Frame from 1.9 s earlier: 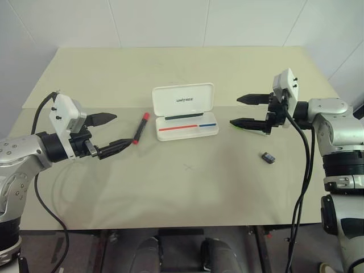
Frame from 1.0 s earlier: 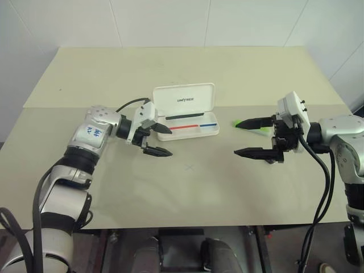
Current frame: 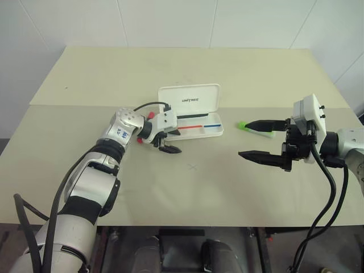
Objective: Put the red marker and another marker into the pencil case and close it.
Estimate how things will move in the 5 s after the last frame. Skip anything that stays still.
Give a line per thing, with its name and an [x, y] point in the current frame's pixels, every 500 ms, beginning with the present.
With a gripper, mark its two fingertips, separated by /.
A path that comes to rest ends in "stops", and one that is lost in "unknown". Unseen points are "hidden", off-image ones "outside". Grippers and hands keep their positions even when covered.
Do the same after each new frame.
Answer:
white pencil case: [188, 111] [188, 115] [193, 133] [200, 150] [201, 149] [199, 148] stops
red and black marker: [143, 128] [143, 128] [143, 128] [143, 128] [143, 128] [143, 128] [143, 128] [144, 128] [145, 128] [148, 129] [167, 135]
left gripper: [181, 134]/[182, 151] [179, 139]/[181, 144] [179, 158]/[181, 163] [185, 175]/[186, 182] [181, 166]/[184, 182] [160, 145]/[169, 159] [140, 124]/[153, 135] [136, 113]/[151, 122] [146, 118]/[154, 124] [155, 122]/[157, 126] [173, 129]/[175, 134]
right gripper: [245, 126]/[238, 153] [244, 125]/[238, 153] [244, 124]/[238, 152] [242, 126]/[237, 153] [242, 124]/[236, 150] [230, 119]/[226, 149] [219, 115]/[216, 148] [207, 118]/[206, 153] [205, 119]/[204, 154] [206, 120]/[205, 155] [219, 119]/[217, 154]

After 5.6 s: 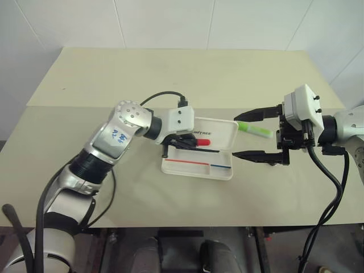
red and black marker: [189, 142] [202, 148] [199, 150] [196, 151] [195, 152] [195, 152] [195, 152] hidden hidden [195, 152] [195, 152]
green highlighter: [254, 129] [254, 129] [254, 129] [254, 129] [252, 127] [247, 122] [242, 118] [221, 116] [185, 150] [178, 161] [180, 167]
left gripper: [196, 138]/[197, 144] [209, 147]/[210, 152] [204, 134]/[208, 148] [197, 117]/[206, 143] [185, 113]/[196, 143] [181, 114]/[193, 144] [178, 114]/[190, 145] [156, 124]/[166, 155] [121, 142]/[129, 173] [128, 146]/[137, 176] [130, 146]/[140, 176]
right gripper: [234, 119]/[232, 154] [233, 119]/[231, 154] [242, 117]/[237, 146] [254, 114]/[245, 136] [254, 116]/[244, 132] [251, 116]/[243, 128] [249, 117]/[242, 124] [229, 115]/[226, 124] [195, 145]/[197, 158] [185, 155]/[186, 166] [184, 154]/[187, 175]

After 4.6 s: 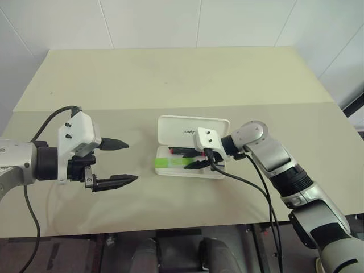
small dark eraser: hidden hidden [269, 159] [269, 159] [269, 159] [269, 159] [265, 160] [246, 165] [227, 169] [222, 170] [218, 170]
left gripper: [129, 146]/[138, 177] [131, 146]/[140, 176] [148, 142]/[156, 175] [178, 145]/[185, 178] [187, 145]/[193, 179] [185, 145]/[192, 178] [184, 145]/[191, 177] [181, 145]/[188, 177] [179, 146]/[185, 177] [175, 138]/[183, 170] [170, 129]/[180, 161]
right gripper: [183, 156]/[184, 168] [184, 154]/[188, 176] [213, 136]/[214, 161] [271, 132]/[261, 150] [278, 134]/[267, 152] [272, 144]/[265, 156] [264, 153]/[260, 161] [244, 159]/[242, 168] [224, 165]/[224, 174] [219, 158]/[220, 174] [215, 150]/[217, 173]

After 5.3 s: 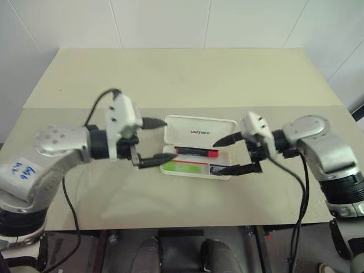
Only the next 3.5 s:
white pencil case: [197, 147] [197, 147] [197, 147] [197, 149] [197, 157] [196, 161] stops
left gripper: [168, 124]/[178, 155] [155, 94]/[166, 114] [160, 96]/[166, 103] [170, 114]/[171, 116] [171, 133]/[172, 136] [164, 147]/[165, 149] [147, 153]/[149, 156] [131, 160]/[132, 163]
right gripper: [213, 146]/[215, 173] [216, 123]/[216, 151] [214, 108]/[209, 135] [214, 104]/[207, 130] [218, 103]/[210, 129] [224, 106]/[217, 131] [229, 116]/[224, 139] [234, 126]/[232, 147]

